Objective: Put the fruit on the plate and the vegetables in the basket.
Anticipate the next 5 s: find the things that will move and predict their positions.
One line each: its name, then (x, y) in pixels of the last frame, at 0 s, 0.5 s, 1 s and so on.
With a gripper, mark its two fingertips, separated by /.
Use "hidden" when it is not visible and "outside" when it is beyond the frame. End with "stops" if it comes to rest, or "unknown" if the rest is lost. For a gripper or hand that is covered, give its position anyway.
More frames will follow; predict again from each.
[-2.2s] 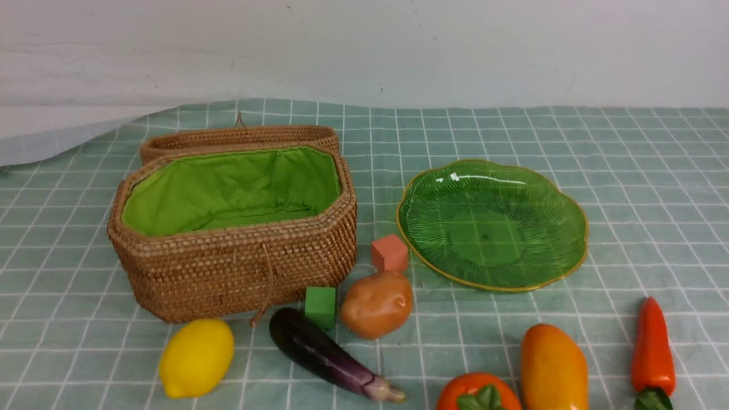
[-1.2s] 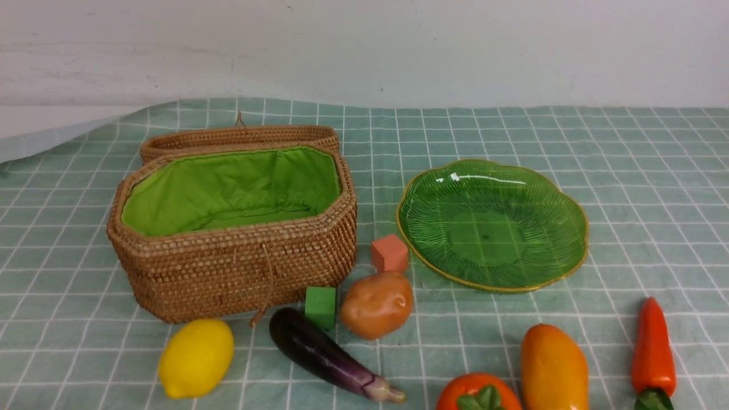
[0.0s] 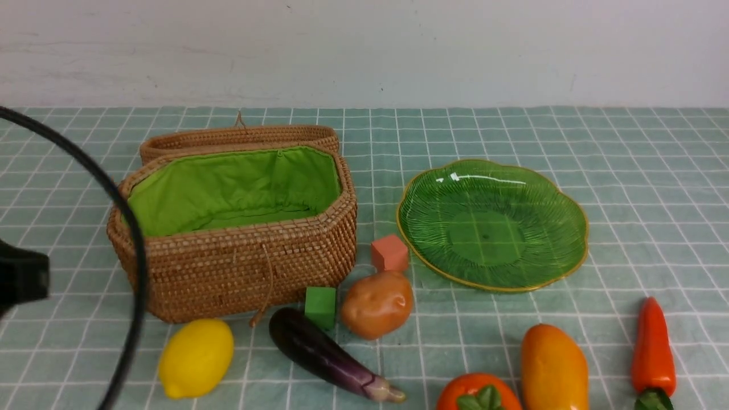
yellow lemon: (196, 358) (190, 361) (184, 338) (228, 228) (438, 200) (477, 214) (510, 185) (516, 209) stops
white radish with green leaves: hidden hidden hidden hidden hidden hidden hidden hidden hidden (303, 371) (245, 276)
robot's left gripper: (5, 272)/(42, 270) (142, 324)/(209, 334) (159, 360)/(215, 370) (202, 196)/(263, 202) (445, 212)/(490, 227) (457, 226)/(510, 237) (337, 134)/(388, 155) (186, 349)/outside outside outside (192, 151)/(213, 200)

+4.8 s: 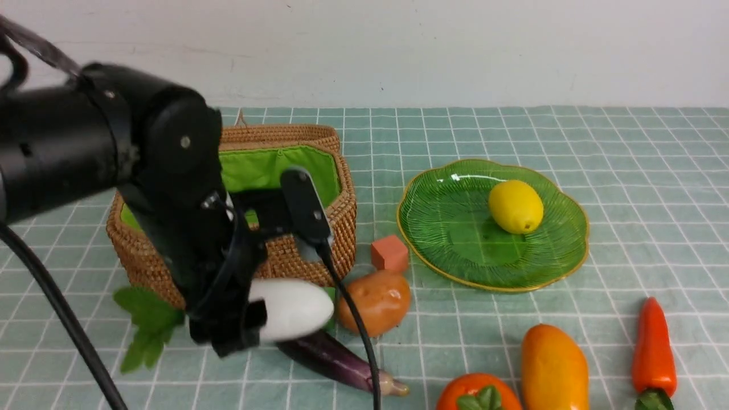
white radish with green leaves: (253, 313) (233, 220) hidden hidden (244, 220) stops
purple eggplant: (330, 355) (330, 355) (330, 355) (330, 355) (317, 364) (272, 207) hidden hidden hidden hidden hidden
robot's left gripper: (237, 301)/(248, 353) (190, 118)/(215, 161) (178, 159)/(213, 207) (345, 310)/(327, 369) (347, 359)/(337, 398) (344, 237)/(347, 272) (228, 127)/(246, 150) (211, 152)/(250, 192) outside outside outside

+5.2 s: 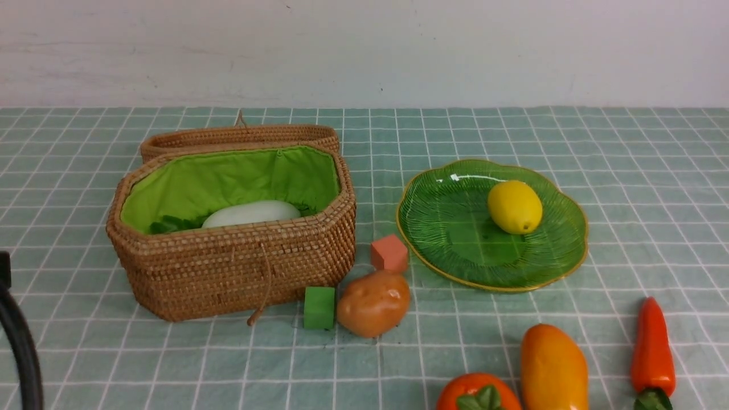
orange-red carrot with green leaves: (654, 358) (654, 358) (654, 358) (654, 358) (654, 358) (654, 358) (654, 358) (663, 361) (613, 224) (370, 97) (248, 160)
robot's right gripper: outside outside outside outside outside outside (690, 334)/(721, 341) (633, 359)/(678, 370) (629, 236)/(665, 247) (287, 63)/(316, 48) (223, 137)/(264, 106)

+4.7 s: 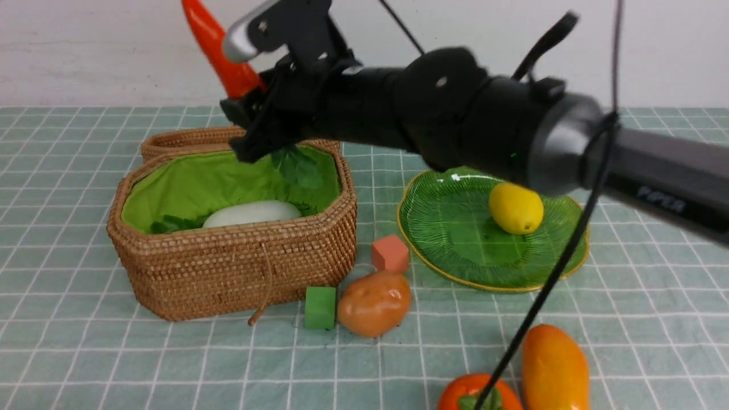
orange-red carrot with green leaves: (246, 88) (247, 195) (226, 220) stops
brown potato: (375, 303) (375, 303) (375, 303) (375, 303) (371, 305) (309, 252) (274, 190) (264, 141) (285, 171) (297, 188) (297, 188)
robot's right gripper: (234, 105)/(261, 84) (203, 124)/(253, 87) (376, 231)/(394, 176) (377, 329)/(363, 274) (373, 338)/(360, 287) (345, 305)/(337, 251) (254, 203)/(260, 144) (247, 164)/(274, 121) (238, 183)/(269, 132) (467, 205)/(480, 160) (590, 293)/(636, 286)

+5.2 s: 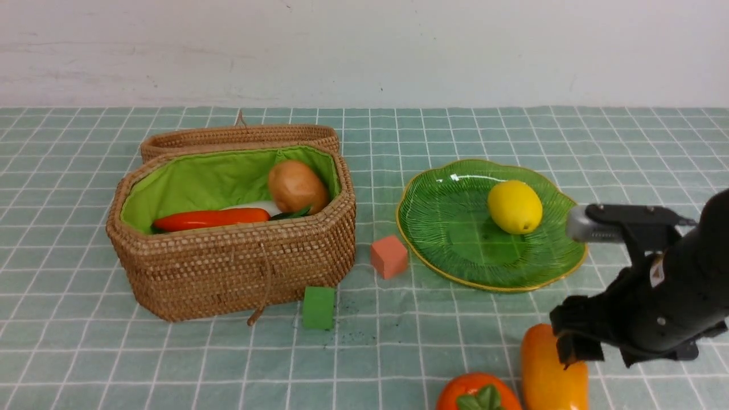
orange-yellow mango: (555, 372) (571, 374) (537, 278) (475, 162) (456, 219) (471, 224) (466, 224) (475, 224) (473, 224) (470, 220) (454, 199)
orange-red persimmon: (478, 402) (478, 402) (478, 402) (478, 402) (478, 402) (478, 402) (461, 404) (481, 300) (523, 223) (520, 233) (508, 233)
robot's right gripper: (561, 349)/(617, 347) (536, 405)/(583, 406) (518, 306)/(559, 293) (435, 196)/(470, 190) (432, 209)/(478, 200) (488, 363)/(536, 350) outside (465, 305)/(497, 297) (512, 215)/(548, 220) (508, 206)/(553, 212) (578, 211)/(604, 202)

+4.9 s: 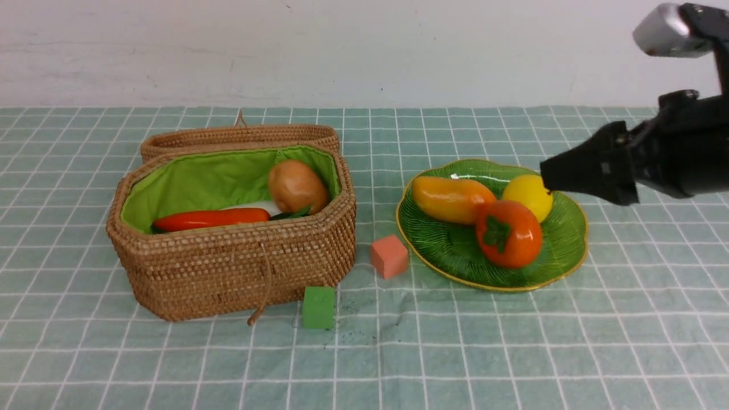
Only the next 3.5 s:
robot's right gripper: (543, 173)/(579, 166) outside outside outside outside stops

